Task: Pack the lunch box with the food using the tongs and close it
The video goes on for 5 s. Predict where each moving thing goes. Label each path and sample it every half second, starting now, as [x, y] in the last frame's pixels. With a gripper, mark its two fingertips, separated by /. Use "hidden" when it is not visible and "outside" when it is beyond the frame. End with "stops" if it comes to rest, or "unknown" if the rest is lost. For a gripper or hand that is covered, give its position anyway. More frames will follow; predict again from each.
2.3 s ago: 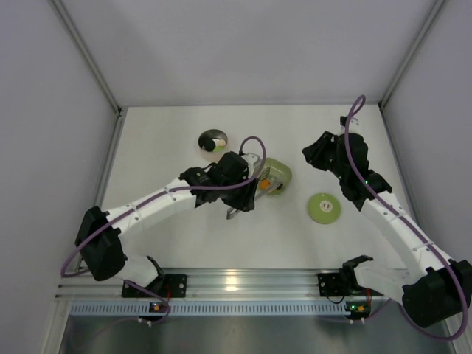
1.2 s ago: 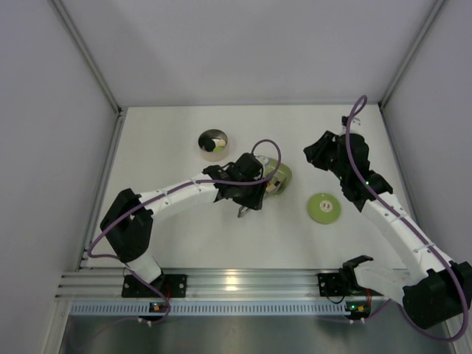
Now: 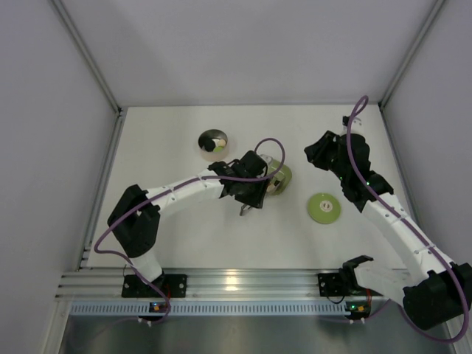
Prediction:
metal tongs: [260, 195] [259, 195] [260, 177] [212, 147] [209, 154] [212, 154] [243, 170] [256, 194] [255, 198] [253, 202] [253, 204]
black and white sushi roll: [275, 182] [273, 181] [272, 158] hidden hidden hidden hidden [211, 145] stops
robot's left gripper: [252, 203]/[261, 206] [254, 203]/[260, 205] [253, 184]/[260, 186] [206, 154]/[212, 152] [206, 165]/[214, 163] [207, 165]/[219, 162] [242, 185]/[254, 188] [245, 202]/[257, 207] [244, 207]/[255, 212] [245, 210]/[254, 214] [245, 212]/[253, 215]

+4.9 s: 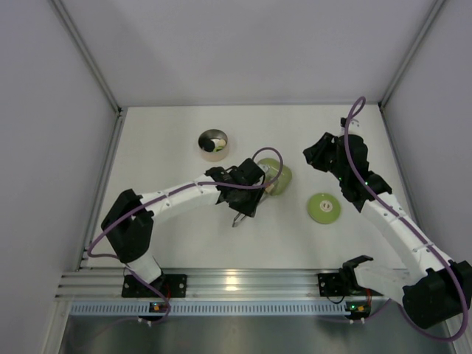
metal tongs: [253, 204] [254, 197] [257, 179] [231, 165] [209, 153] [226, 160] [243, 185] [247, 194] [248, 196] [247, 195] [248, 183]
round orange food piece: [264, 184] [263, 184] [263, 184] [263, 184] [263, 184] [263, 184] [263, 184] [262, 185] [261, 186] [260, 184] [260, 171]
beige food cube: [269, 188] [268, 180] [269, 161] [239, 149] [213, 139] hidden [211, 142] stops
robot's left gripper: [245, 211]/[254, 215] [247, 209]/[253, 212] [250, 187]/[257, 190] [205, 160]/[212, 160] [203, 163]/[213, 162] [228, 171]/[239, 173] [235, 195]/[245, 200] [233, 203]/[245, 208] [236, 204]/[247, 209] [237, 204]/[244, 207] [240, 191]/[248, 195]

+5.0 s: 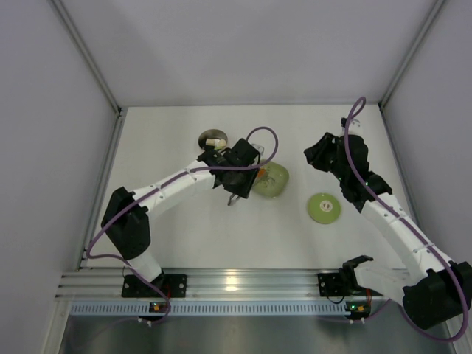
metal tongs: [248, 184] [243, 166] [217, 153] [209, 152] [185, 151] [159, 174] [164, 176] stops
round orange food piece: [260, 173] [254, 151] [223, 137] [215, 142] [213, 145] [213, 145] [213, 145] [213, 145] [213, 145] hidden [213, 145]
robot's left gripper: [240, 192]/[247, 196] [235, 177]/[244, 179] [207, 158]/[216, 157] [204, 162]/[215, 160] [186, 159]/[198, 156] [162, 186]/[171, 178] [163, 190]/[176, 178] [161, 183]/[175, 170] [194, 146]/[213, 140] [222, 161]/[241, 160] [288, 189]/[306, 195]
robot's right gripper: [306, 150]/[310, 152] [306, 150]/[310, 152] [306, 151]/[310, 152] [306, 151]/[310, 152] [306, 151]/[310, 152] [304, 150]/[308, 151] [303, 150]/[308, 152] [303, 150]/[308, 152] [302, 148]/[313, 151] [313, 145]/[325, 148] [325, 145]/[338, 149]

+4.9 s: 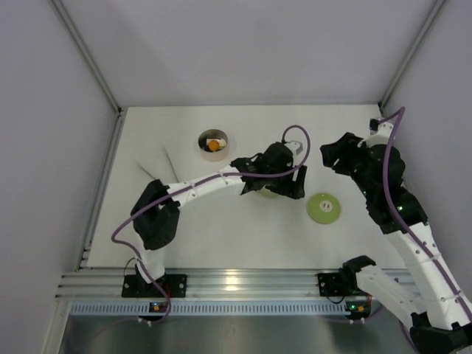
round green lid: [324, 208] [324, 208] [324, 208] [326, 209] [327, 211] [326, 211] [317, 202] [282, 173] [229, 146] [215, 144] [211, 141]
robot's left gripper: [285, 188]/[303, 194] [296, 197]/[312, 202] [302, 201]/[316, 205] [308, 206]/[315, 208] [312, 206]/[313, 206] [310, 205]/[311, 206] [307, 196]/[307, 197] [268, 163]/[268, 163] [212, 146]/[212, 146] [198, 145]/[198, 145] [194, 144]/[194, 144]
robot's right gripper: [323, 146]/[336, 149] [329, 149]/[342, 152] [332, 151]/[346, 154] [333, 152]/[348, 155] [333, 152]/[348, 155] [333, 152]/[348, 155] [332, 152]/[347, 155] [328, 151]/[343, 154] [319, 150]/[333, 153] [314, 151]/[327, 154] [314, 151]/[327, 154]

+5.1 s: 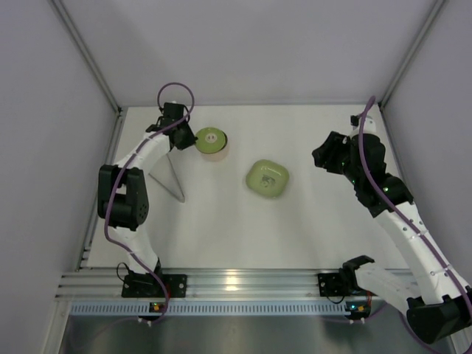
round steel-lined lunch box: [213, 145] [213, 145] [213, 145] [213, 145] [213, 145] [215, 144] [221, 143] [234, 149] [239, 152] stops
round green lid: [210, 140] [212, 139] [212, 139] [212, 139] [212, 139] [215, 139] [220, 138] [234, 144] [239, 147] stops
robot's left gripper: [194, 143]/[194, 143] [196, 142]/[196, 142] [196, 142]/[197, 142] [196, 142]/[196, 142] [196, 143]/[197, 143] [199, 142]/[199, 142] [206, 143]/[206, 143] [220, 148]/[220, 148] [223, 150]/[223, 150] stops
robot's right gripper: [314, 151]/[327, 154] [314, 151]/[327, 154] [313, 152]/[326, 154] [305, 152]/[317, 154] [281, 135]/[292, 137] [248, 126]/[258, 127] [236, 128]/[245, 130] [238, 130]/[247, 131] [247, 143]/[248, 144] stops

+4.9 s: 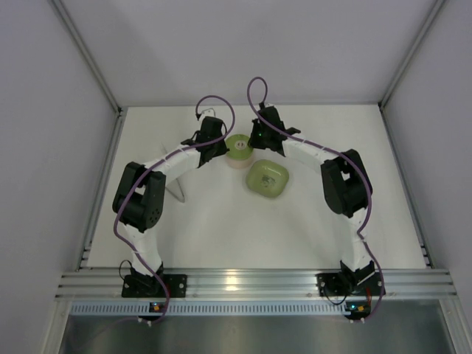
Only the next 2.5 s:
robot's left gripper: [223, 150]/[223, 150] [223, 150]/[223, 150] [223, 150]/[224, 150] [220, 154]/[227, 152] [216, 157]/[229, 155] [210, 141]/[226, 138]
robot's right gripper: [249, 145]/[249, 145] [249, 145]/[249, 145] [248, 145]/[249, 145] [249, 145]/[249, 145] [250, 147]/[251, 147] [246, 139]/[266, 140]

